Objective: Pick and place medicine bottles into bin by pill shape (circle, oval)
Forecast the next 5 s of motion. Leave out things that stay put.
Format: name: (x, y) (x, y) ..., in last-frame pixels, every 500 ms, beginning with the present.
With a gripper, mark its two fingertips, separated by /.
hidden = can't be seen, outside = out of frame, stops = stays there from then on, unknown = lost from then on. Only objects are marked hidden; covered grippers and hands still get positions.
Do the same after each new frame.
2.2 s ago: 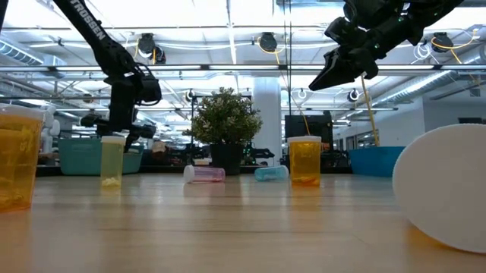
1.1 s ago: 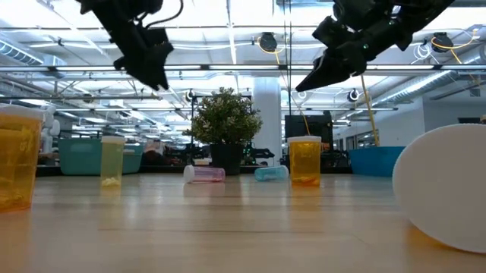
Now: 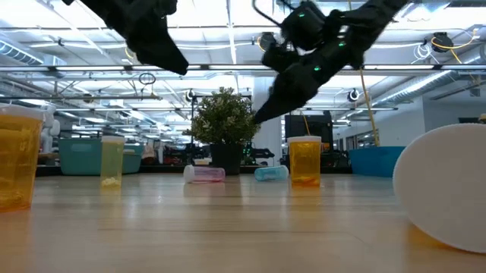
pink medicine bottle: (204, 174) (204, 174) (204, 174) (204, 174) (210, 150) (220, 109) (230, 81) (232, 70) stops
robot's left gripper: (186, 74)/(188, 68) (165, 100)/(166, 95) (167, 99)/(169, 94) (177, 89)/(178, 85) (177, 91)/(179, 87) (178, 89)/(180, 85) (211, 69)/(219, 64) (223, 68)/(233, 59) (227, 70)/(233, 65) (224, 68)/(230, 62) (224, 67)/(229, 63)
robot's right gripper: (252, 121)/(252, 122) (217, 151)/(213, 148) (215, 177)/(212, 172) (214, 178)/(212, 175) (212, 158)/(211, 156) (230, 113)/(228, 113) (240, 79)/(239, 79) stops

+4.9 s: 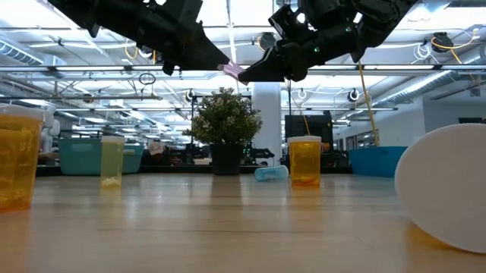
pink medicine bottle: (233, 71) (228, 73) (193, 75) (145, 98) (117, 126) hidden hidden hidden hidden hidden hidden
robot's left gripper: (225, 67)/(229, 62) (222, 70)/(226, 65) (179, 72)/(183, 68) (136, 95)/(143, 93) (109, 126)/(118, 126) (108, 135)/(117, 136) (105, 149)/(115, 150) (103, 150)/(114, 152) (101, 151)/(113, 153) (100, 140)/(115, 144) (133, 107)/(146, 109)
robot's right gripper: (240, 78)/(240, 77) (245, 90)/(245, 87) (252, 104)/(251, 96) (259, 83)/(257, 76) (269, 73)/(267, 66) (274, 82)/(272, 74) (276, 84)/(273, 77) (284, 73)/(279, 68) (298, 63)/(294, 57) (302, 62)/(297, 56) (301, 56)/(296, 55)

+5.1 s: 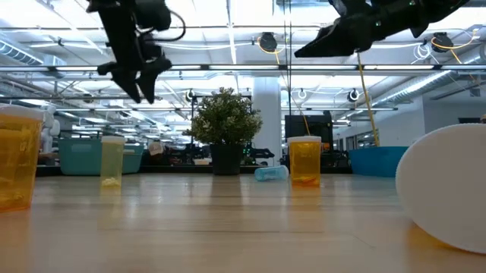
light blue medicine bottle: (271, 174) (271, 174) (271, 174) (271, 174) (271, 174) (270, 174) (268, 135) (267, 104) (267, 98) (266, 97) (265, 92)
robot's left gripper: (140, 103)/(152, 104) (162, 83)/(172, 82) (185, 67)/(192, 63) (189, 64)/(196, 60) (190, 64)/(196, 60) (190, 64)/(196, 60) (224, 63)/(231, 61) (251, 91)/(261, 91) (252, 98)/(259, 97) stops
robot's right gripper: (301, 53)/(296, 54) (298, 57)/(294, 66) (294, 124)/(289, 121) (288, 154)/(278, 151) (284, 171)/(274, 170) (282, 173)/(276, 172) (278, 133)/(274, 133) (281, 101)/(278, 102) (279, 100)/(278, 101) stops

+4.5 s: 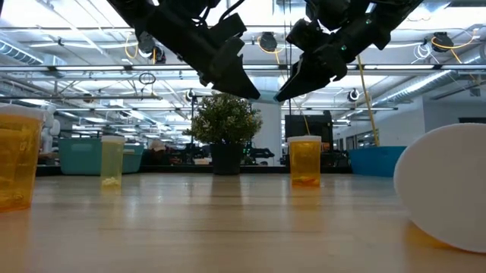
light blue medicine bottle: (266, 97) (265, 92) (264, 86) (245, 69) (247, 20) hidden hidden hidden hidden hidden (275, 28)
robot's left gripper: (254, 98)/(258, 97) (255, 97)/(258, 97) (254, 90)/(257, 90) (234, 69)/(236, 68) (239, 22)/(241, 16) outside outside outside outside (278, 11)/outside (243, 21)/(249, 5)
robot's right gripper: (278, 98)/(276, 99) (278, 98)/(276, 99) (281, 103)/(278, 103) (273, 94)/(270, 97) (263, 31)/(261, 43) outside/(265, 3) outside outside outside outside (270, 38)/(270, 44)

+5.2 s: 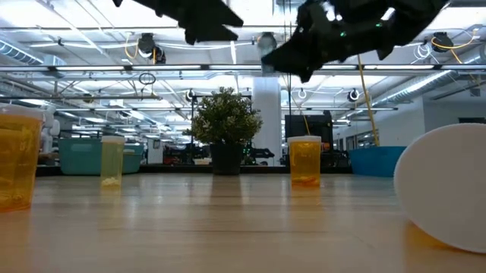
light blue medicine bottle: (267, 56) (243, 92) (233, 107) (232, 107) (232, 108) (232, 108) (232, 108) (232, 108) (205, 97) (175, 91) (143, 95)
robot's left gripper: (237, 40)/(243, 28) (224, 71)/(226, 63) (219, 94)/(220, 89) (225, 103)/(227, 96) (229, 102)/(231, 96) (229, 101)/(231, 97) (230, 101)/(230, 98) (229, 101)/(230, 98) (210, 104)/(210, 101) (164, 73)/(165, 68) (137, 74)/(139, 72)
robot's right gripper: (262, 63)/(262, 67) (239, 106)/(241, 109) (231, 114)/(232, 116) (231, 113)/(232, 115) (233, 115)/(233, 117) (232, 114)/(233, 116) (232, 115)/(233, 116) (232, 114)/(233, 117) (264, 99)/(264, 102) (302, 76)/(295, 78) (307, 69)/(301, 71)

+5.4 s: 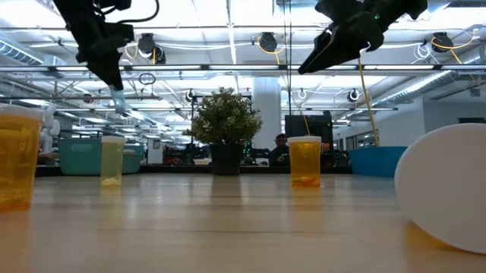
light blue medicine bottle: (118, 97) (120, 115) (123, 127) (123, 131) (123, 140) hidden hidden hidden hidden hidden hidden
robot's left gripper: (118, 91)/(121, 91) (119, 106)/(124, 107) (124, 120)/(129, 122) (121, 122)/(126, 123) (124, 132)/(128, 133) (125, 142)/(130, 144) (127, 148)/(131, 151) stops

